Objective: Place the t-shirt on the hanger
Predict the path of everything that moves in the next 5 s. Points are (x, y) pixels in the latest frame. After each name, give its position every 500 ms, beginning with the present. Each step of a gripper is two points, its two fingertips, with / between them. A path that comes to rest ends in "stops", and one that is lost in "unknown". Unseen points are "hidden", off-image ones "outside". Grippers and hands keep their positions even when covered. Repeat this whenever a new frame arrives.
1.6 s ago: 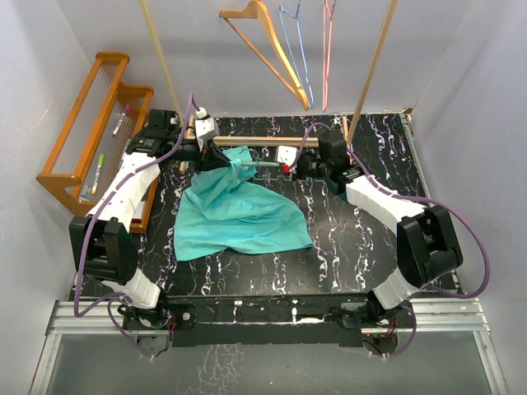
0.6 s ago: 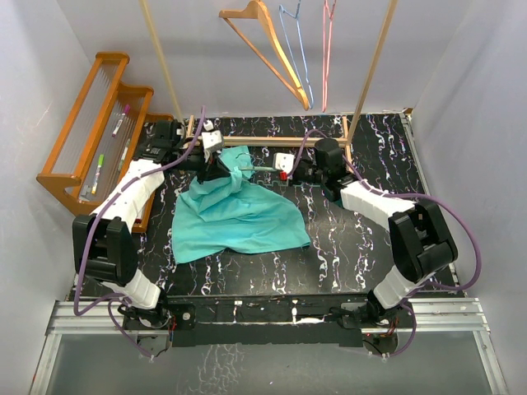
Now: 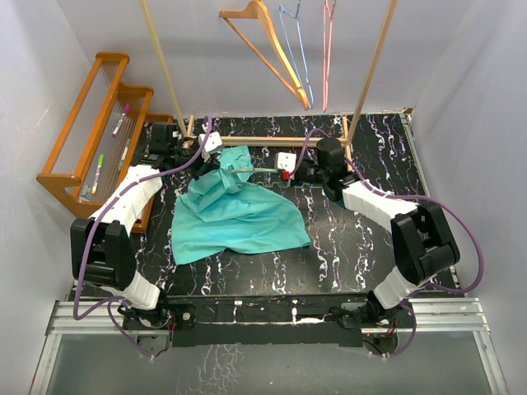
teal t-shirt: (231, 216) (231, 216) (231, 217) (231, 217) (231, 217) (231, 218) (231, 219) (232, 219) (231, 223) (230, 228) (220, 229)
pale green hanger: (245, 177) (245, 178) (246, 178) (248, 178) (253, 175) (253, 178) (253, 178) (254, 178) (253, 180) (250, 183) (239, 188)
robot's left gripper: (221, 165)/(221, 166) (223, 169)/(224, 173) (228, 172)/(229, 177) (232, 172)/(233, 176) (235, 169)/(236, 173) (248, 170)/(249, 175) (250, 171)/(252, 176) (253, 169)/(254, 173) (252, 173)/(252, 177) (251, 175)/(251, 179) (241, 186)/(241, 190)
robot's right gripper: (270, 173)/(270, 169) (270, 174)/(270, 170) (270, 176)/(270, 172) (272, 175)/(273, 171) (274, 172)/(275, 168) (271, 174)/(272, 171) (271, 176)/(271, 172) (270, 174)/(271, 170) (269, 176)/(269, 172) (268, 177)/(268, 173) (259, 186)/(259, 173)

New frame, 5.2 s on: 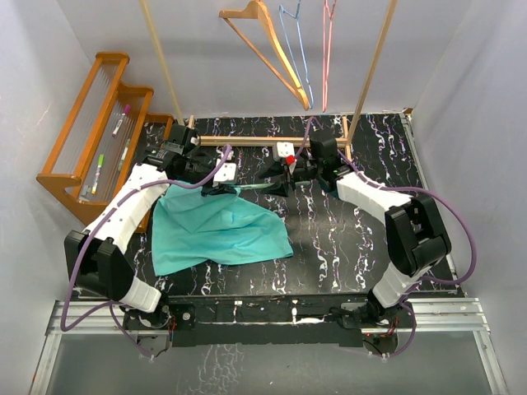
pale green hanger: (231, 192) (242, 183) (241, 185) (239, 188) (237, 190) (238, 190) (237, 190) (235, 193) (236, 200) stops
robot's left gripper: (240, 189)/(239, 194) (241, 179)/(241, 183) (238, 180)/(238, 183) (236, 184)/(235, 187) (234, 185)/(233, 189) (235, 185)/(235, 189) (236, 184)/(236, 188) (237, 184)/(236, 188) (236, 194)/(235, 198) (240, 195)/(239, 199) (242, 192)/(241, 196)
robot's right gripper: (259, 190)/(258, 177) (263, 181)/(264, 163) (270, 162)/(275, 141) (278, 158)/(283, 144) (274, 167)/(278, 160) (257, 182)/(258, 177) (249, 191)/(249, 187) (247, 191)/(247, 187) (252, 192)/(252, 188) (245, 204)/(245, 200) (243, 207)/(242, 202)

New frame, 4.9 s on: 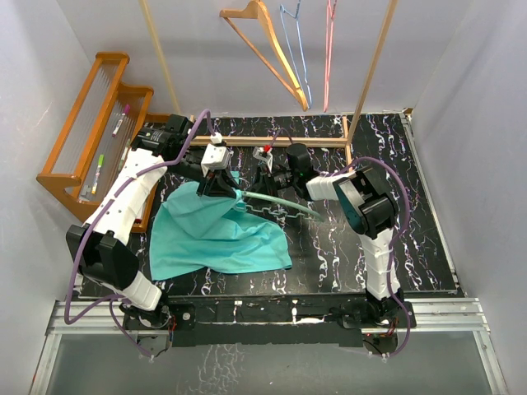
teal t-shirt: (212, 230) (212, 230) (213, 230) (214, 230) (218, 230) (220, 229) (222, 228) (223, 226) (224, 223) (225, 219) (226, 218)
pale green hanger: (240, 199) (241, 197) (242, 195) (242, 193) (237, 191) (232, 187) (229, 184) (227, 180) (225, 176) (223, 173) (223, 170)
robot's left gripper: (242, 192)/(241, 197) (244, 189)/(242, 193) (245, 187)/(244, 191) (245, 185)/(245, 189) (236, 183)/(235, 187) (230, 178)/(230, 182) (224, 177)/(225, 181) (222, 173)/(223, 177) (219, 169)/(220, 173) (217, 164)/(218, 168) (219, 165)/(220, 168)
robot's right gripper: (245, 206)/(243, 202) (239, 205)/(238, 201) (237, 203)/(238, 199) (240, 203)/(241, 203) (255, 188)/(256, 188) (263, 190)/(264, 189) (272, 181)/(272, 180) (275, 180)/(276, 179) (281, 172)/(282, 171) (283, 167)/(285, 166) (284, 162)/(285, 161)

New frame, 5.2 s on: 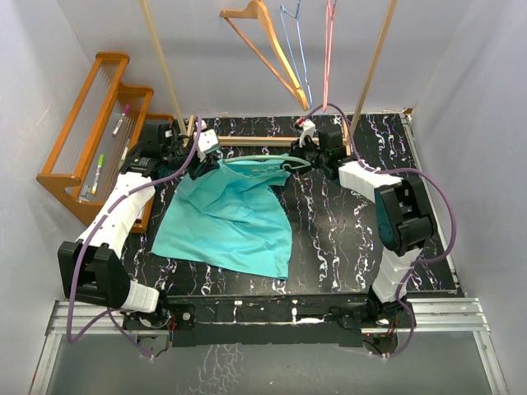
pale green hanger: (223, 169) (224, 170) (223, 170) (224, 169) (223, 174) (222, 177) (222, 178) (221, 178) (222, 180) (226, 182) (231, 183)
robot's left gripper: (219, 161)/(221, 164) (219, 163)/(221, 166) (216, 164)/(218, 168) (217, 163)/(219, 167) (219, 168)/(220, 171) (217, 172)/(218, 176) (217, 172)/(218, 175) (217, 172)/(218, 175) (216, 173)/(217, 177) (222, 179)/(222, 183) (229, 178)/(229, 181)
robot's right gripper: (282, 166)/(283, 166) (285, 168)/(286, 168) (289, 163)/(290, 163) (292, 159)/(293, 158) (286, 172)/(288, 172) (283, 174)/(293, 171) (288, 173)/(302, 170) (299, 168)/(314, 165) (293, 166)/(305, 157) (270, 178)/(276, 163) (250, 188)/(253, 174)

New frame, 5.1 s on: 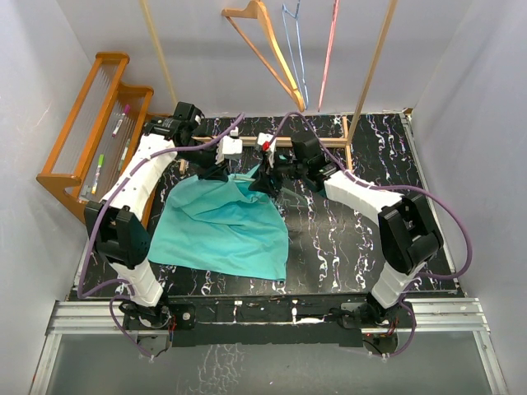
teal t-shirt: (221, 225) (221, 225) (221, 223) (220, 217) (219, 212) stops
pale green hanger: (232, 184) (234, 184) (235, 180) (240, 170) (245, 164) stops
robot's left gripper: (230, 177)/(230, 181) (233, 170)/(232, 187) (229, 151)/(233, 173) (207, 131)/(217, 150) (199, 136)/(205, 146) (204, 142)/(209, 155) (207, 146)/(207, 147) (208, 142)/(209, 143) (210, 132)/(210, 133) (218, 128)/(218, 129) (210, 125)/(214, 140)
robot's right gripper: (248, 187)/(250, 179) (247, 186)/(247, 183) (250, 184)/(251, 181) (254, 172)/(255, 169) (262, 167)/(263, 164) stops

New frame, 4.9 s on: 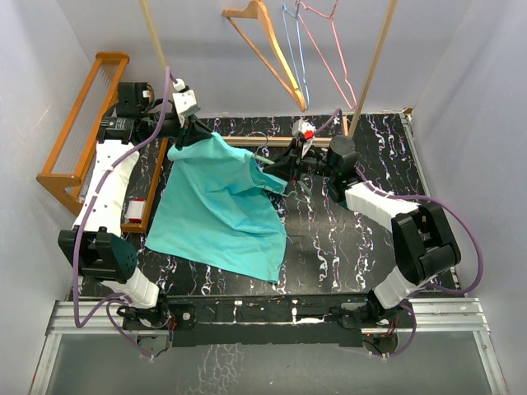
pale green hanger: (246, 165) (246, 165) (246, 165) (246, 166) (245, 166) (245, 168) (245, 170) (246, 172) (244, 175) (239, 182) (235, 180)
robot's left gripper: (212, 132)/(213, 135) (220, 125)/(223, 140) (240, 129)/(242, 143) (255, 141)/(256, 156) (252, 152)/(253, 165) (252, 157)/(253, 163) (253, 161)/(253, 165) (255, 164)/(255, 168) (253, 168)/(253, 172) (251, 174)/(251, 178) (235, 167)/(235, 171)
robot's right gripper: (263, 168)/(264, 165) (263, 168)/(264, 166) (264, 171)/(264, 168) (263, 172)/(264, 169) (263, 172)/(264, 169) (263, 172)/(264, 170) (264, 175)/(264, 172) (264, 177)/(265, 174) (262, 177)/(263, 172) (258, 178)/(262, 162) (269, 160)/(276, 145)

